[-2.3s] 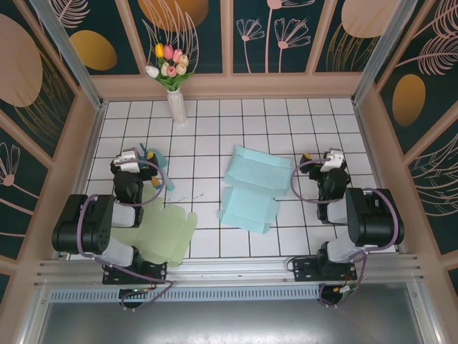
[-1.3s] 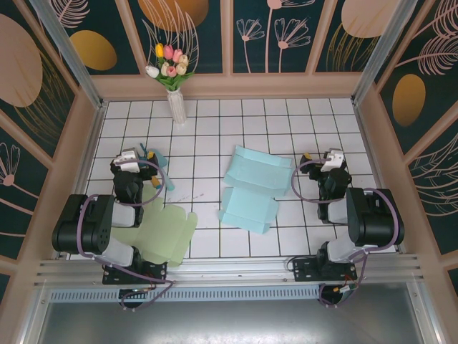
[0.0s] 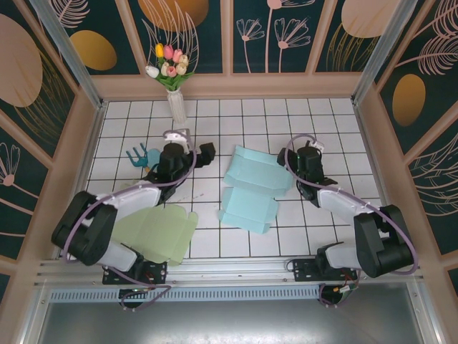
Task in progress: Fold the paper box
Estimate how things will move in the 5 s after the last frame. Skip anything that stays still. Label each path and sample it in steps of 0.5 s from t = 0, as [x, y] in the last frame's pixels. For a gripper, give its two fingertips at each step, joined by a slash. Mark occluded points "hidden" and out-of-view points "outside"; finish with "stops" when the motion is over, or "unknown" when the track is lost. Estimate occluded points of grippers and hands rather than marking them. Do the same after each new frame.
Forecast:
light blue paper box: [254, 188] [254, 188] [254, 188] [252, 187] [247, 186] [240, 186] [238, 189] [238, 189] [239, 190] [236, 189] [235, 183]
robot's left gripper: [188, 147]/[210, 145] [216, 149]/[236, 152] [222, 155]/[236, 158] [230, 158]/[230, 158] [216, 154]/[216, 154] [208, 160]/[209, 160] [205, 164]/[205, 164] [206, 163]/[207, 163] [207, 164]/[207, 164] [205, 163]/[205, 163] [188, 156]/[194, 157]
robot's right gripper: [286, 152]/[307, 162] [288, 162]/[310, 171] [286, 161]/[309, 170] [287, 162]/[310, 171] [269, 125]/[294, 130] [240, 132]/[256, 116] [255, 149]/[261, 132] [255, 163]/[258, 151] [256, 160]/[257, 152] [255, 162]/[255, 162] [259, 160]/[259, 159]

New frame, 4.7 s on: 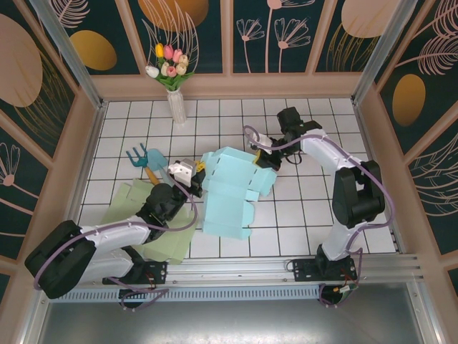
light blue paper box: [234, 188] [236, 180] [237, 179] [238, 179] [236, 180] [234, 180] [233, 180] [234, 182] [235, 183] [238, 186] [238, 187]
robot's left gripper: [202, 162]/[203, 163] [186, 149]/[191, 149] [208, 147]/[212, 146] [225, 151]/[228, 150] [220, 147]/[228, 147] [214, 141]/[226, 142] [210, 139]/[219, 137] [217, 137]/[223, 136] [230, 142]/[232, 142] [233, 142]/[234, 142] [218, 160]/[223, 161]
robot's right gripper: [255, 163]/[255, 162] [259, 160]/[260, 159] [263, 160]/[263, 160] [263, 159]/[263, 158] [262, 162]/[262, 161] [260, 161]/[260, 161] [260, 163]/[260, 163] [259, 165]/[260, 164] [260, 165]/[260, 165] [262, 168]/[262, 167] [263, 168]/[263, 167]

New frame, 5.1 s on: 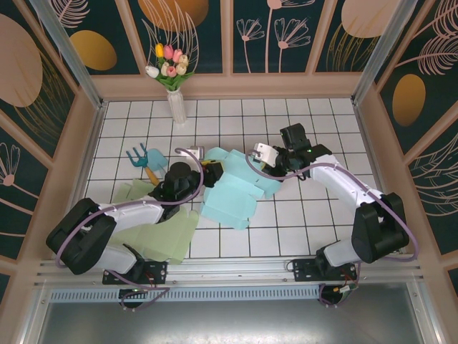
light blue paper box: [238, 186] [238, 186] [237, 185] [239, 184] [244, 185] [249, 186] [253, 192] [254, 192] [256, 191] stops
robot's left gripper: [215, 162]/[222, 163] [202, 162]/[213, 163] [205, 166]/[216, 167] [216, 169]/[223, 169] [212, 167]/[220, 168] [187, 169]/[196, 170] [189, 174]/[199, 176] [205, 180]/[213, 184] [211, 179]/[219, 184] [218, 180]/[225, 185] [222, 177]/[229, 182]
robot's right gripper: [263, 168]/[263, 167] [263, 168]/[263, 167] [262, 167]/[263, 166] [263, 165]/[263, 164] [266, 161]/[267, 160] [270, 160]/[270, 159] [266, 162]/[266, 161] [261, 159]/[261, 158] [263, 155]/[263, 155] stops

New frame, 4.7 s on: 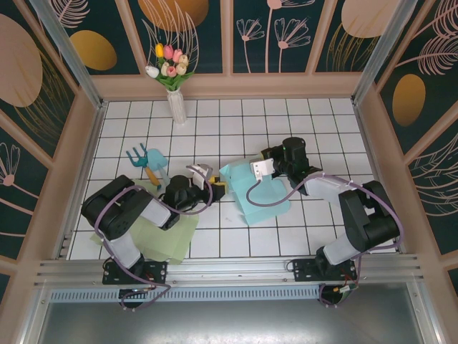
light blue paper box: [256, 190] [257, 189] [259, 188] [260, 187] [260, 186] [259, 185] [257, 183] [253, 181] stops
robot's left gripper: [219, 179]/[226, 184] [224, 175]/[231, 180] [229, 176]/[235, 180] [229, 178]/[236, 183] [231, 175]/[238, 179] [229, 172]/[237, 174] [229, 166]/[235, 168] [226, 162]/[229, 162] stops

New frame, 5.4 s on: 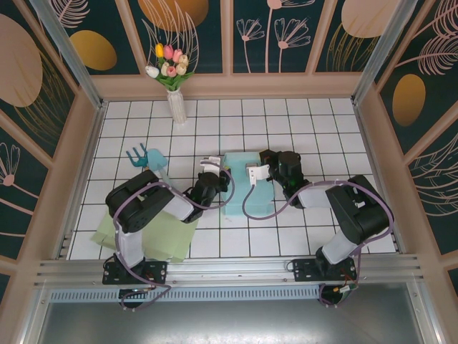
light blue paper box: [248, 183] [253, 181] [252, 180] [252, 180] [251, 180] [250, 181] [244, 180] [238, 179] [235, 178] stops
robot's left gripper: [216, 166]/[226, 167] [214, 165]/[226, 168] [224, 161]/[235, 164] [228, 156]/[229, 156] [222, 157]/[229, 158] [224, 161]/[229, 161] [223, 162]/[224, 163] [213, 160]/[214, 160] [209, 161]/[210, 161] stops
robot's right gripper: [261, 153]/[261, 153] [266, 152]/[266, 151] [266, 152]/[266, 151] [265, 151]/[265, 150] [264, 152]/[264, 151] [264, 152]/[264, 151] [260, 152]/[260, 151] [262, 158]/[262, 151] [262, 139]/[274, 131] [257, 148]/[268, 151] [244, 153]/[253, 156]

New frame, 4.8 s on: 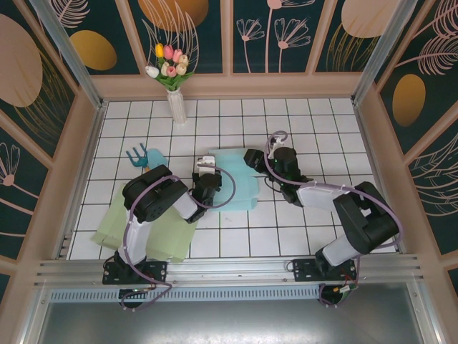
robot's right gripper: [247, 152]/[256, 155] [248, 151]/[258, 155] [257, 150]/[263, 154] [253, 156]/[258, 159] [247, 159]/[253, 162] [254, 164]/[262, 167] [240, 166]/[247, 168] [235, 167]/[242, 168] [262, 162]/[273, 163] [270, 170]/[281, 169] [260, 176]/[270, 173]

